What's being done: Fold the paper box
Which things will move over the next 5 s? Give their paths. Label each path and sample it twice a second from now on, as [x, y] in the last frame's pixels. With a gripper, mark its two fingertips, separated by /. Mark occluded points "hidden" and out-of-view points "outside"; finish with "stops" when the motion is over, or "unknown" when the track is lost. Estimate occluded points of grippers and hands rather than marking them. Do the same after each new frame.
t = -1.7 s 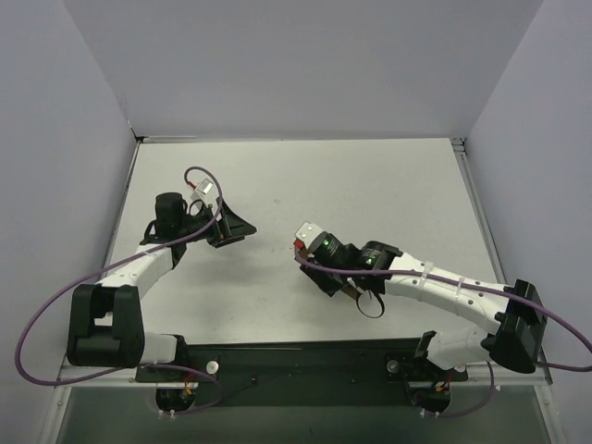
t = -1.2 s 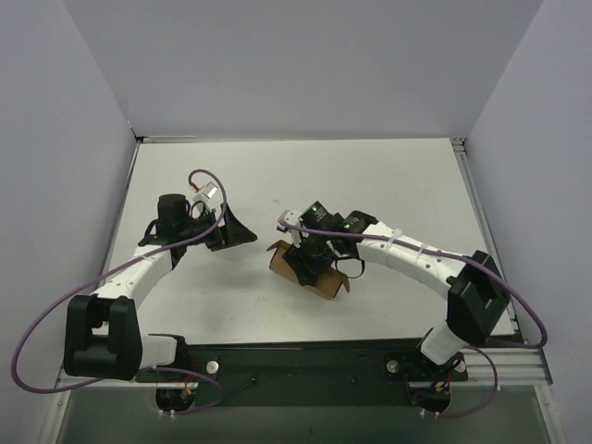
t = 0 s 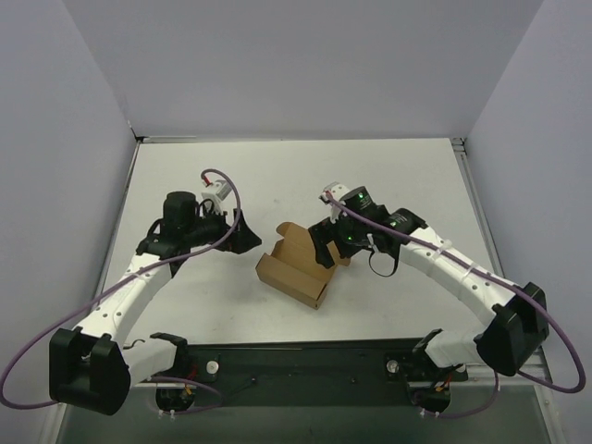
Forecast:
brown cardboard box: [299, 265] [300, 265] [301, 265] [303, 264] [306, 262] [307, 260] [306, 260] [306, 263] [310, 267] [314, 266] [317, 266]
robot's left gripper: [239, 235]/[261, 240] [237, 251]/[262, 254] [249, 252]/[273, 253] [257, 238]/[283, 242] [261, 241]/[287, 247] [262, 240]/[289, 247] [261, 245]/[288, 252] [261, 237]/[287, 241] [261, 259]/[282, 257] [275, 267]/[293, 263] [291, 268]/[304, 265]
robot's right gripper: [318, 258]/[341, 242] [340, 260]/[365, 258] [338, 260]/[362, 260] [328, 270]/[352, 268] [338, 259]/[360, 265] [333, 257]/[352, 268] [332, 255]/[339, 259] [332, 257]/[338, 260] [341, 261]/[345, 264] [345, 262]/[348, 264] [347, 262]/[350, 264]

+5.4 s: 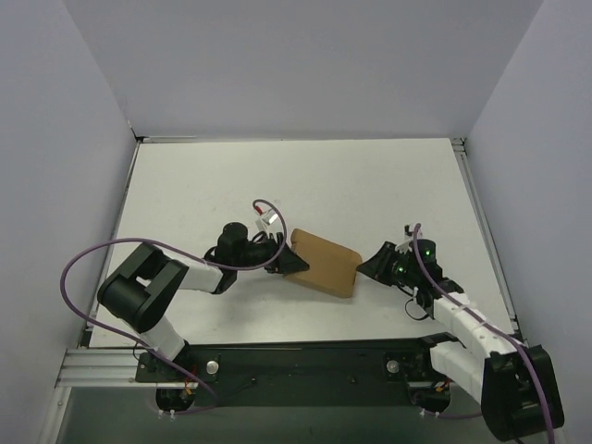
brown cardboard box: [323, 264] [333, 273] [333, 291] [333, 306] [333, 308] [336, 299] [335, 293] stops
robot's left gripper: [301, 265]/[309, 266] [310, 269]/[313, 284] [309, 289]/[311, 306] [309, 295]/[309, 313] [308, 289]/[309, 314] [288, 249]/[304, 276] [290, 250]/[304, 272] [296, 255]/[305, 269] [299, 255]/[308, 267] [305, 260]/[307, 262] [308, 262]/[308, 262]
robot's right gripper: [358, 267]/[361, 268] [349, 261]/[366, 254] [339, 278]/[355, 261] [325, 308]/[334, 288] [326, 310]/[332, 298] [328, 301]/[336, 288] [324, 294]/[333, 280] stops

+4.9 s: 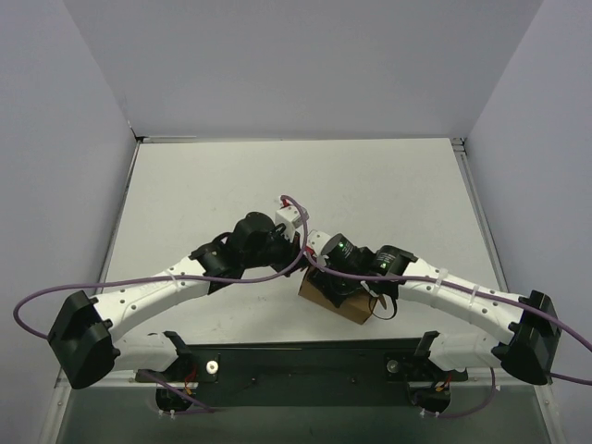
brown cardboard box: [339, 292] [342, 296] [343, 299] [343, 300] [343, 300] [343, 300] [344, 299] [347, 298] [349, 303] stops
robot's left gripper: [308, 261]/[308, 261] [312, 266]/[312, 266] [312, 269]/[312, 269] [312, 271]/[312, 271] [311, 271]/[311, 271] [312, 272]/[312, 272] [313, 271]/[313, 271] [313, 274]/[313, 274] [316, 278]/[316, 278] stops
robot's right gripper: [327, 293]/[337, 279] [330, 295]/[340, 282] [329, 296]/[339, 284] [330, 297]/[340, 284] [330, 297]/[340, 284] [330, 296]/[340, 284] [332, 295]/[342, 283] [329, 294]/[344, 278] [346, 287]/[372, 275] [377, 304]/[400, 303] [384, 312]/[396, 312]

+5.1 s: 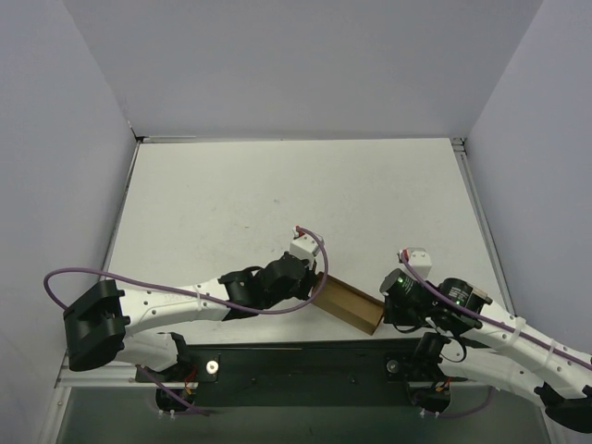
robot's right gripper: [385, 313]/[395, 314] [385, 313]/[385, 313] [386, 310]/[386, 310] [387, 309]/[387, 309] [386, 308]/[386, 308] [385, 310]/[386, 310] [384, 308]/[384, 308] [385, 309]/[385, 309] [385, 310]/[386, 310] [385, 313]/[385, 313] [385, 316]/[392, 317]

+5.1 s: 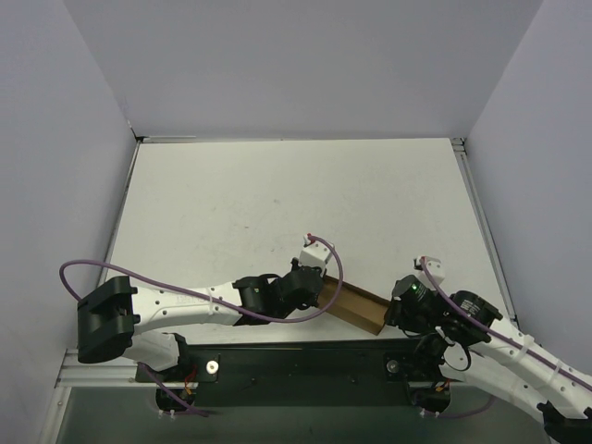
robot's right gripper: [386, 317]/[395, 319] [393, 310]/[402, 312] [390, 306]/[394, 307] [391, 311]/[391, 311] [389, 318]/[389, 318] [389, 318]/[389, 318] [389, 318]/[389, 318] [389, 318]/[389, 318] [390, 317]/[391, 317] [399, 310]/[408, 312] [399, 313]/[405, 314]

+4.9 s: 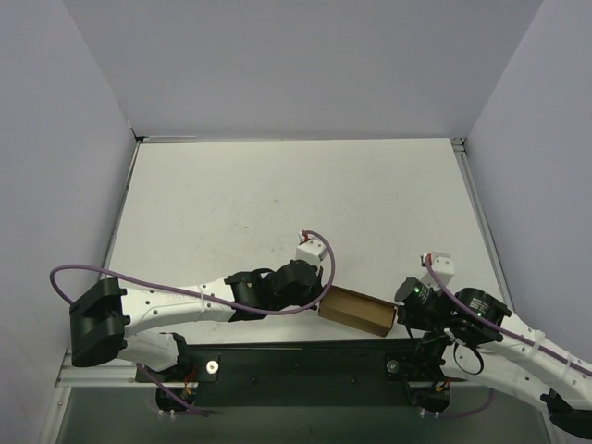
robot's left gripper: [322, 291]/[322, 291] [322, 292]/[322, 292] [325, 293]/[325, 293] [322, 291]/[322, 291] [319, 289]/[319, 289] [318, 289]/[318, 289] [318, 288]/[318, 288] [304, 277]/[321, 287] [304, 273]/[320, 286] [309, 277]/[326, 292] [315, 286]/[328, 297]
robot's right gripper: [399, 312]/[405, 313] [398, 314]/[401, 315] [398, 314]/[398, 314] [398, 311]/[398, 311] [393, 311]/[393, 311] [389, 309]/[396, 310] [391, 309]/[391, 309] stops

